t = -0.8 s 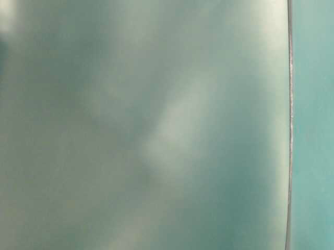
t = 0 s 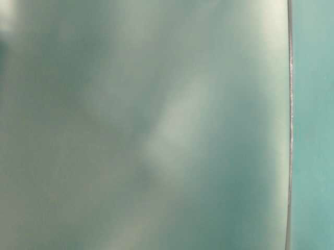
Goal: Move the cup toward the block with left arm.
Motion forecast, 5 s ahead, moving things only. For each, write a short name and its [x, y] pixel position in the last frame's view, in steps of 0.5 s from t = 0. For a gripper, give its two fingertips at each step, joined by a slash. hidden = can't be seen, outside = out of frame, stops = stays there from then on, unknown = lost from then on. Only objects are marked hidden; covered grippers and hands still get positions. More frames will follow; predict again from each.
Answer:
yellow-orange plastic cup: hidden hidden hidden hidden hidden hidden hidden hidden [332, 57] [313, 32] [299, 15]

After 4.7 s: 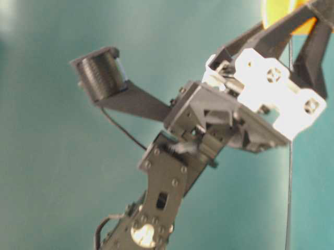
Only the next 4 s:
black robot gripper: [332, 2]/[300, 10] [328, 2]/[301, 13] [325, 2]/[302, 16] [318, 1]/[296, 11] [313, 0]/[293, 8] [316, 0]/[295, 9] stops

